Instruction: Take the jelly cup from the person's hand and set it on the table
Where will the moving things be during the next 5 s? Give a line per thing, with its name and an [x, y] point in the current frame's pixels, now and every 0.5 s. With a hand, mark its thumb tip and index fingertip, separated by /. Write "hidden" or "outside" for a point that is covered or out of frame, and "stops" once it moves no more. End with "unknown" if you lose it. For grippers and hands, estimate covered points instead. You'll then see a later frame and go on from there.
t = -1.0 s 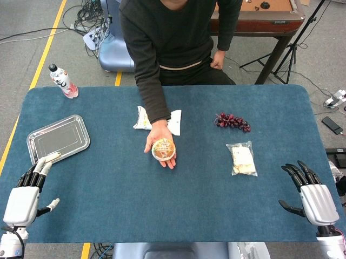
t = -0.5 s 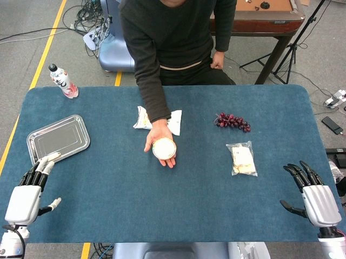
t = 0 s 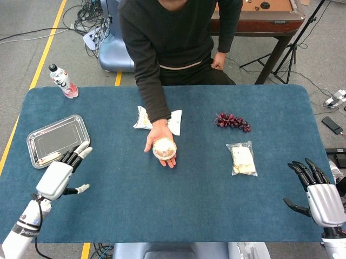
orange jelly cup: [164, 149] [165, 148] [166, 148] [167, 148] [168, 148] [166, 149] [155, 146] [132, 146] [124, 154] [125, 155] [121, 159]
left robot hand: [89, 185]/[91, 148] [128, 174]/[144, 141] [150, 168]/[170, 139] [162, 165]/[184, 138] [165, 164]/[184, 141] [164, 164]/[179, 144] [154, 160]/[166, 140] [134, 159]/[143, 140] [127, 166]/[137, 146] [122, 165]/[139, 134] [102, 158]/[105, 124]
human hand on the left: [145, 152]/[165, 166] [149, 153]/[164, 165] [150, 153]/[164, 166] [150, 153]/[165, 166] [151, 153]/[165, 166] [150, 153]/[163, 166] [151, 152]/[163, 165] [154, 152]/[165, 163] stops

